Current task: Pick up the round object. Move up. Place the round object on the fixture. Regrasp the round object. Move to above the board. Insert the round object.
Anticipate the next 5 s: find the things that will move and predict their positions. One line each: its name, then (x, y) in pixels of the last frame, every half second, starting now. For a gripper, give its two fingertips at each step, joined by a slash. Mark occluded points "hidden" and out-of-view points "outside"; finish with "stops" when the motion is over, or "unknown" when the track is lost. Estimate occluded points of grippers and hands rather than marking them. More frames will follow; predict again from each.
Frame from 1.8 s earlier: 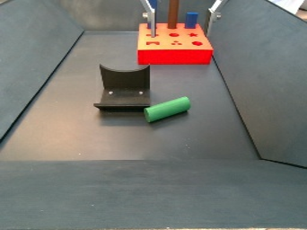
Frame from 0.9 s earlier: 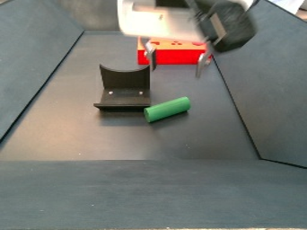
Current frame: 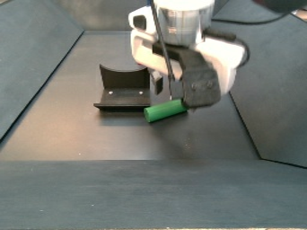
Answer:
green cylinder: (167, 109) (167, 109) (169, 114) (169, 114) (170, 112) (172, 98) (174, 76) (176, 54) (172, 29) (154, 9) (148, 10)
gripper: (160, 94)/(191, 108) (161, 104)/(190, 120) (169, 109)/(182, 115) (169, 108)/(181, 115) (169, 110)/(183, 117) (171, 95)/(185, 102) (172, 80)/(187, 87) (174, 58)/(191, 65) (170, 30)/(189, 36) (148, 9)/(167, 12) (140, 9)/(160, 10)

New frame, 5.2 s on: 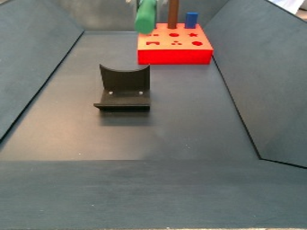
green cylinder: (146, 13) (130, 19) (123, 22) (125, 49) (125, 77) (124, 81) stops
gripper: (137, 18)/(156, 19) (119, 21)/(138, 23) (113, 20)/(132, 21) (116, 41)/(133, 41) (116, 71)/(132, 70) (116, 78)/(131, 77) (104, 66)/(139, 66) (99, 42)/(138, 42) (99, 20)/(138, 18) (101, 7)/(140, 4) (101, 10)/(140, 5)

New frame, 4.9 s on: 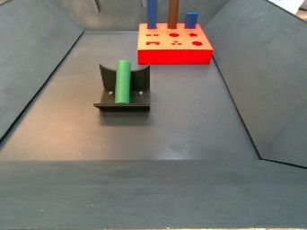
green cylinder: (123, 82) (123, 82) (123, 82) (123, 82) (123, 82) (123, 82) (123, 82) (123, 82) (123, 80) (123, 66) (119, 36)
gripper: (101, 9)/(140, 5) (100, 11)/(141, 6) (100, 9)/(142, 6) (100, 7)/(143, 5) (99, 6)/(143, 3) (106, 39)/(146, 35) (109, 63)/(145, 61) (109, 77)/(143, 75) (115, 77)/(137, 76) (116, 59)/(133, 58) (111, 32)/(129, 31)

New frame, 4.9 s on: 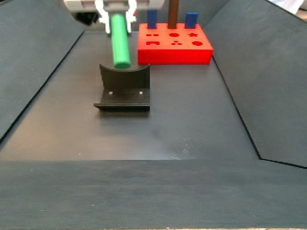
green cylinder: (120, 42) (114, 13) (110, 0) hidden hidden hidden hidden (173, 0) (172, 3) (173, 9) (174, 15)
gripper: (112, 37)/(130, 37) (105, 4)/(125, 4) outside outside outside outside outside outside outside (167, 6)/(179, 6) (169, 13)/(180, 14)

